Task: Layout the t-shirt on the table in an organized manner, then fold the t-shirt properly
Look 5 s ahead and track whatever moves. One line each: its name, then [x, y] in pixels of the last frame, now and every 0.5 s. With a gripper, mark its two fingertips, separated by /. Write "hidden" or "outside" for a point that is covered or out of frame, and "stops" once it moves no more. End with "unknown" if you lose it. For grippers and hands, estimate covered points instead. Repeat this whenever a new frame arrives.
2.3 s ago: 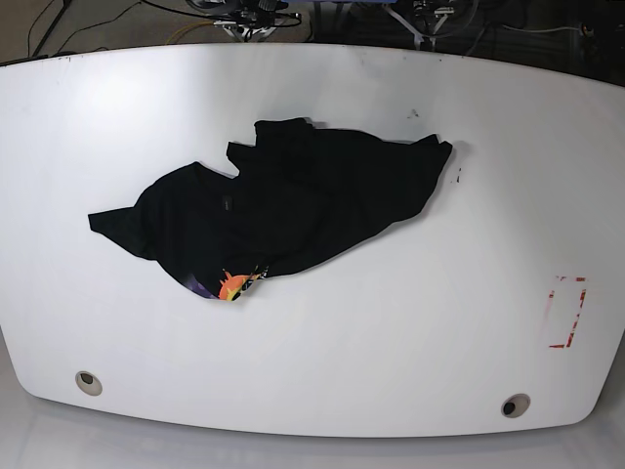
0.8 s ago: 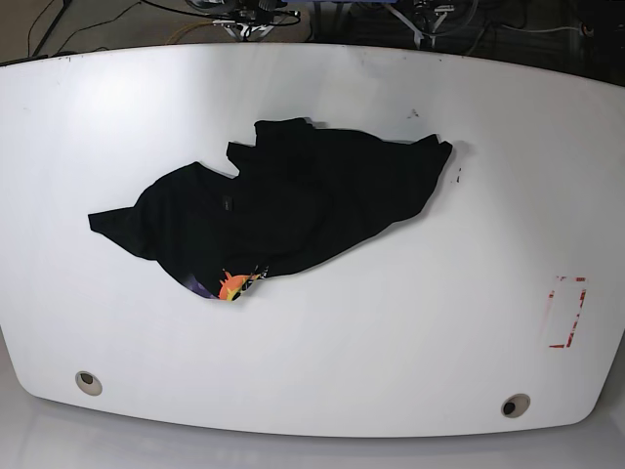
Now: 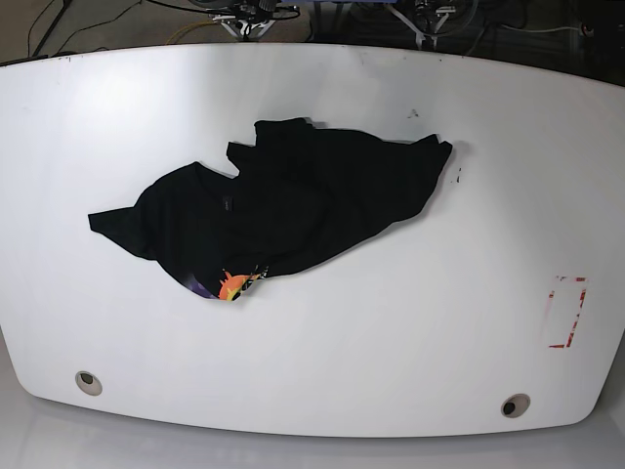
robot's left gripper: [422, 17]/[403, 17] [423, 17]/[404, 18] [429, 25]/[409, 26] [428, 22]/[409, 22] [432, 23]/[412, 23] [432, 18]/[413, 18] [434, 17]/[415, 17] [442, 15]/[423, 14] [457, 14]/[437, 13] [464, 11]/[444, 10] [478, 9]/[456, 7]
robot's right gripper: [265, 21]/[264, 21] [259, 21]/[258, 21] [258, 21]/[257, 21] [258, 21]/[257, 21] [254, 27]/[253, 27] [254, 22]/[253, 22] [253, 24]/[252, 24] [248, 22]/[247, 22] [240, 19]/[239, 19] [230, 8]/[229, 8] outside

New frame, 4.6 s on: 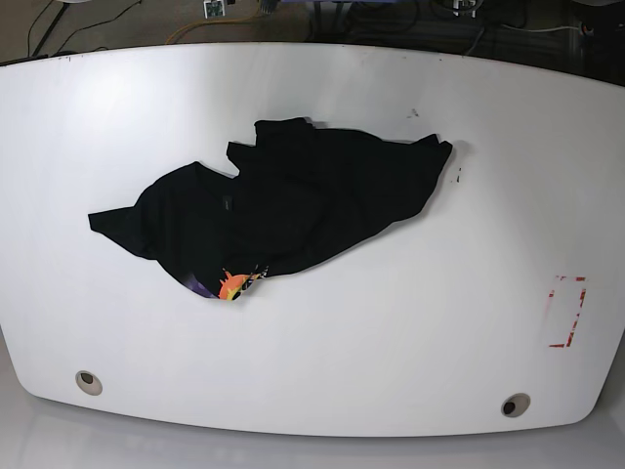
robot's left gripper: [467, 11]/[446, 9] [479, 9]/[457, 6] [492, 12]/[468, 9] [482, 11]/[457, 7] [486, 25]/[459, 20] [489, 35]/[461, 29] [476, 49]/[447, 43] [476, 52]/[447, 46] [478, 77]/[449, 72] [480, 97]/[450, 92] [477, 99]/[447, 94]
robot's right gripper: [227, 3]/[226, 3] outside outside outside outside [199, 9]/[198, 10] [196, 30]/[195, 30] [195, 35]/[194, 35] [194, 55]/[193, 55] [193, 86]/[192, 86] [198, 123]/[196, 123]

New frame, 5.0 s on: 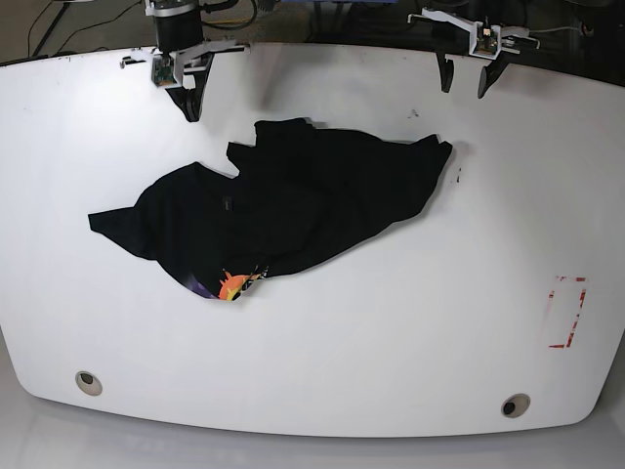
robot's left gripper: [478, 98]/[448, 93] [482, 102]/[436, 93] [482, 102]/[438, 94] [482, 102]/[438, 94] [482, 102]/[438, 94] [482, 101]/[438, 94] [482, 102]/[438, 94] [482, 107]/[438, 100] [482, 108]/[438, 100] [481, 113]/[438, 106] [482, 145]/[440, 139]
robot's right gripper: [196, 121]/[194, 121] [213, 150]/[198, 151] [256, 170]/[233, 175] [290, 189]/[257, 199] [308, 184]/[268, 205] [305, 191]/[268, 211] [303, 198]/[266, 218] [295, 211]/[272, 224] [286, 212]/[279, 216] [271, 237]/[269, 238] [258, 252]/[256, 253]

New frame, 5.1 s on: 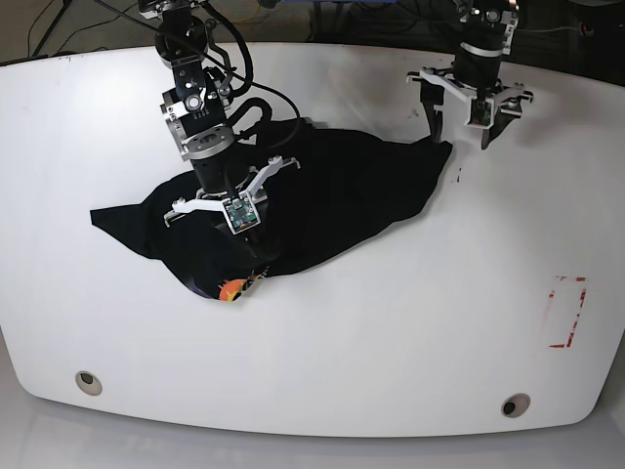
black printed t-shirt: [277, 204] [277, 204] [277, 204] [277, 204] [277, 205] [282, 206] [302, 220] [337, 269] [337, 369] [332, 430] [327, 339]
robot's left gripper: [482, 152]/[441, 146] [460, 158]/[422, 149] [465, 152]/[428, 142] [438, 165]/[402, 151] [424, 163]/[413, 159] [427, 170]/[425, 169] [483, 230]/[481, 230] [540, 330]/[537, 329] outside outside [595, 343]/[593, 342]
robot's right gripper: [258, 252]/[256, 253] [250, 251]/[248, 252] [251, 251]/[249, 252] [251, 252]/[248, 253] [251, 252]/[249, 253] [225, 259]/[222, 260] [160, 303]/[158, 303] [129, 382]/[126, 381] outside outside [115, 354]/[113, 354]

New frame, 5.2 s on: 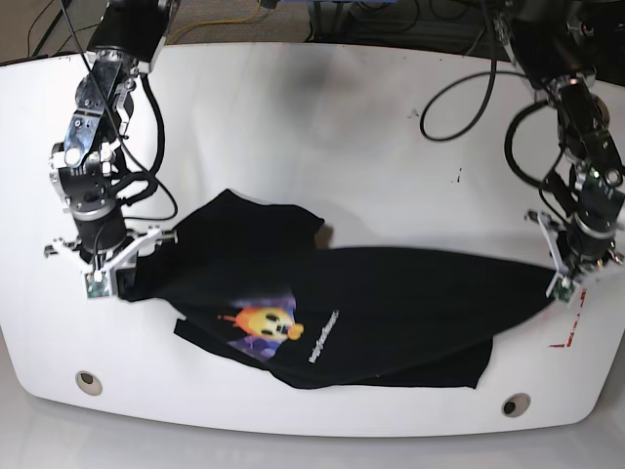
black printed t-shirt: [325, 303] [336, 234] [339, 213] [341, 199] [340, 193] [339, 188] stops
robot's left gripper: [568, 279]/[566, 278] [564, 192]/[562, 191] [561, 148]/[559, 147] [561, 141]/[559, 140] [562, 149]/[560, 148] [564, 150]/[557, 145] [571, 128]/[544, 109] [576, 127]/[549, 108] [585, 173]/[556, 156] [591, 210]/[562, 194] [607, 229]/[576, 216]
robot's right gripper: [130, 296]/[128, 296] [158, 195]/[156, 195] [165, 143]/[163, 143] [167, 130]/[165, 130] [173, 109]/[171, 109] [184, 93]/[160, 96] [182, 85]/[145, 87] [172, 77]/[134, 79] [130, 108]/[92, 108] [137, 146]/[98, 147] [136, 195]/[98, 193]

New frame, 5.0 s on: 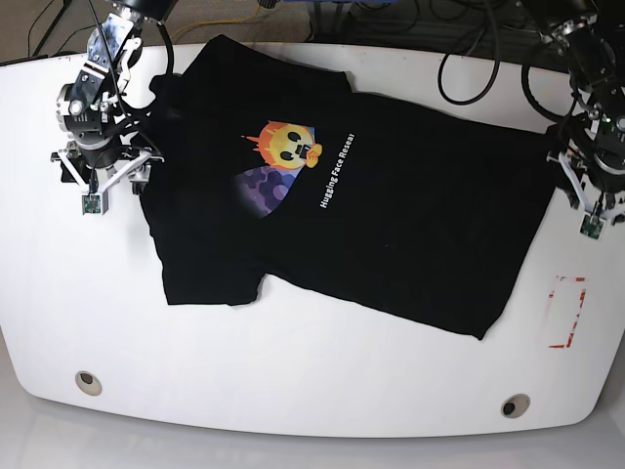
robot's left gripper: [607, 229]/[576, 216] [594, 298]/[562, 286] [591, 310]/[560, 301] [582, 308]/[551, 299] [566, 305]/[537, 296] [551, 323]/[523, 319] [529, 320]/[499, 320] [521, 298]/[491, 300] [499, 298]/[470, 297] [498, 292]/[472, 290] [487, 293]/[486, 293]
robot's right gripper: [136, 195]/[98, 193] [151, 232]/[116, 228] [164, 233]/[131, 228] [183, 233]/[150, 227] [176, 230]/[170, 229] [191, 232]/[188, 232] [215, 227]/[213, 227] stops

